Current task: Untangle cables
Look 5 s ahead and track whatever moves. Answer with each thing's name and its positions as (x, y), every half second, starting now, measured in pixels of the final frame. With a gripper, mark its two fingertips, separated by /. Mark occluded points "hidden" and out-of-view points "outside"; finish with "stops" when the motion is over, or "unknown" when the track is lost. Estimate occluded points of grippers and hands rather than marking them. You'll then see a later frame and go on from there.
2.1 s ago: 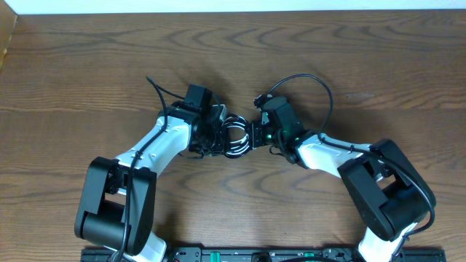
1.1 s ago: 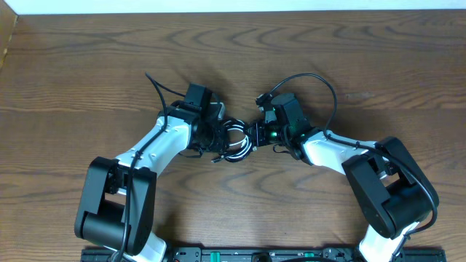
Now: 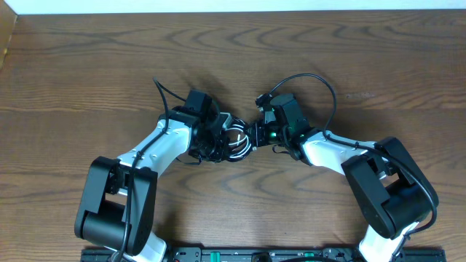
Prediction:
black cable: (236, 140) (233, 137) (228, 135) (224, 133) (224, 133) (223, 132) (221, 131) (220, 130) (218, 129) (222, 132) (221, 136)
white cable: (237, 140) (233, 138) (228, 136) (224, 133) (224, 133) (223, 131) (221, 129) (220, 129) (218, 128) (222, 130) (222, 135)
robot's left gripper: (227, 156)/(229, 156) (214, 150)/(215, 150) (211, 150)/(212, 150) (205, 150)/(215, 149) (212, 152)/(222, 152) (220, 153)/(227, 153) (212, 151)/(214, 151) (211, 151)/(214, 151) (211, 151)/(213, 151) (211, 148)/(212, 148) (210, 137)/(214, 137)
robot's right gripper: (245, 130)/(245, 130) (244, 131)/(244, 131) (242, 131)/(244, 130) (242, 131)/(253, 132) (237, 140)/(246, 140) (235, 136)/(243, 135) (235, 135)/(238, 135) (231, 130)/(237, 129) (227, 131)/(230, 131) (239, 132)/(239, 132) (235, 137)/(235, 137)

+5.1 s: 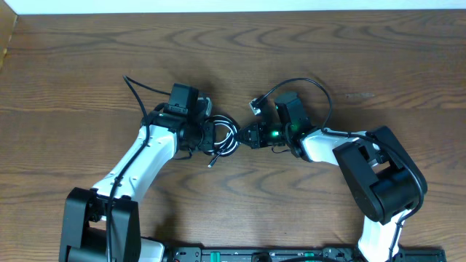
robot's left gripper: (208, 142)/(213, 142) (207, 142)/(216, 142) (207, 145)/(215, 146) (206, 160)/(218, 160) (212, 160)/(214, 160) (215, 146)/(216, 146) (216, 140)/(217, 140) (219, 140)/(220, 140) (227, 136)/(229, 136) (219, 138)/(223, 138) (218, 147)/(220, 147)

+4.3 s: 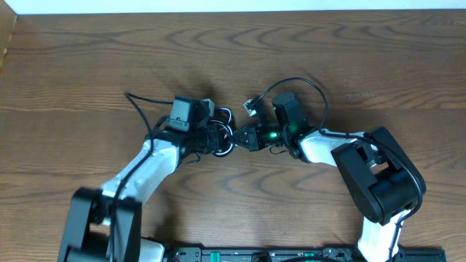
robot's left gripper: (220, 137)/(224, 137) (218, 144)/(221, 144) (218, 149)/(219, 149) (223, 141)/(224, 141) (222, 134)/(223, 134) (202, 148)/(204, 148) (197, 153)/(206, 149) (199, 149)/(206, 146) (193, 149)/(202, 148) (194, 147)/(204, 145) (192, 153)/(202, 149)
robot's right gripper: (230, 139)/(230, 139) (230, 139)/(230, 139) (230, 139)/(230, 139) (230, 139)/(230, 139) (230, 139)/(230, 139) (226, 140)/(235, 137) (227, 135)/(241, 131) stops

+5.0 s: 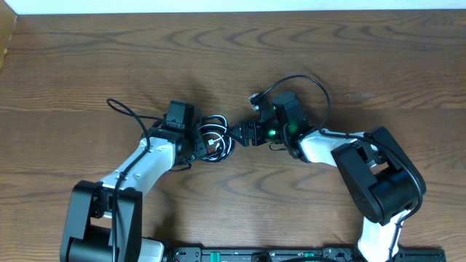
black cable: (214, 139) (218, 138) (221, 137) (224, 137) (226, 138) (225, 134) (230, 134) (239, 138) (242, 139) (248, 137) (251, 136)
white cable: (213, 138) (217, 138) (221, 137) (223, 137) (224, 138) (224, 133) (229, 133) (237, 137) (240, 138) (246, 136) (249, 136)
robot's left gripper: (192, 153)/(202, 149) (196, 148)/(198, 147) (200, 137)/(202, 137) (200, 140)/(210, 140) (201, 143)/(211, 142) (201, 135)/(210, 136) (207, 133)/(216, 135) (217, 135)/(226, 139) stops
robot's right gripper: (228, 132)/(242, 128) (228, 130)/(241, 127) (242, 128)/(258, 127) (243, 134)/(263, 126) (243, 129)/(264, 119) (245, 127)/(266, 115) (247, 124)/(269, 111) (255, 124)/(277, 111) (260, 128)/(283, 113) (279, 120)/(306, 105) (285, 118)/(314, 103)

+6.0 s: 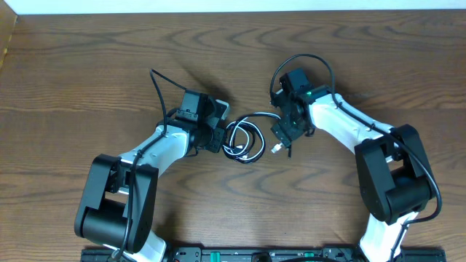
black cable: (252, 138) (252, 138) (253, 138) (253, 138) (253, 138) (253, 138) (253, 138) (253, 138) (253, 138) (258, 137) (263, 135)
white cable: (250, 138) (251, 138) (251, 138) (251, 138) (251, 138) (251, 138) (251, 138) (251, 138) (251, 138) (257, 137) (262, 135)
robot's right gripper: (281, 137)/(306, 119) (296, 123)/(325, 107) (288, 125)/(317, 111) (282, 129)/(310, 115) (272, 136)/(300, 123) (282, 141)/(310, 127) (280, 138)/(308, 124) (272, 133)/(298, 121) (283, 135)/(299, 127) (302, 122)/(305, 120) (299, 114)/(304, 111)

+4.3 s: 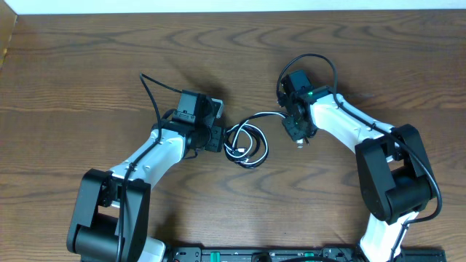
black cable: (255, 139) (263, 135) stops
white cable: (253, 139) (262, 135) stops
robot's left gripper: (212, 134)/(226, 138) (212, 134)/(226, 138) (211, 135)/(226, 139) (209, 147)/(226, 147) (215, 142)/(231, 138) (234, 147)/(246, 145) (233, 141)/(245, 139) (235, 140)/(247, 137) (240, 137)/(241, 137) (236, 130)/(236, 129) (254, 112)/(255, 112)
robot's right gripper: (299, 130)/(304, 127) (300, 114)/(305, 112) (290, 118)/(297, 114) (266, 123)/(274, 119) (257, 130)/(266, 125) (257, 134)/(266, 129) (256, 134)/(266, 129) (256, 134)/(267, 129) (260, 135)/(271, 129) stops

